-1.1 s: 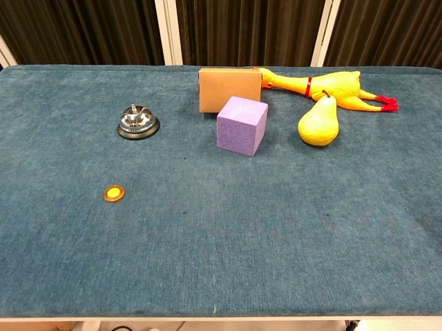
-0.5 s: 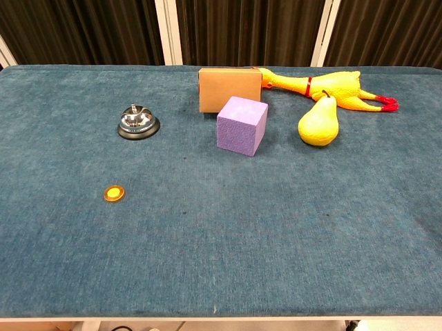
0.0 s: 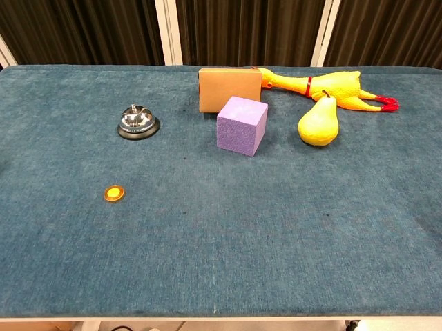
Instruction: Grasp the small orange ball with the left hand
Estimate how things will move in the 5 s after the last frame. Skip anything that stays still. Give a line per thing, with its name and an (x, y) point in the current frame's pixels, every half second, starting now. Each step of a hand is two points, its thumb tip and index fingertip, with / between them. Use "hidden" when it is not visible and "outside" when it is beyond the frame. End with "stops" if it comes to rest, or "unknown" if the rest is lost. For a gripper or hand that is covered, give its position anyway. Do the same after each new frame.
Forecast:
small orange disc with yellow centre: (114, 193) (114, 193) (114, 193) (114, 193) (114, 193) (114, 193) (114, 193) (115, 192) (101, 160) (80, 88) (68, 38)
left robot hand: outside (16, 179)/(45, 131) (57, 192)/(77, 164) (80, 206)/(99, 179) (107, 204)/(125, 179) (109, 204)/(126, 181) (109, 202)/(125, 184) (109, 199)/(122, 184) (95, 167)/(110, 153) (72, 94)/(89, 81) (59, 43)/(79, 30)

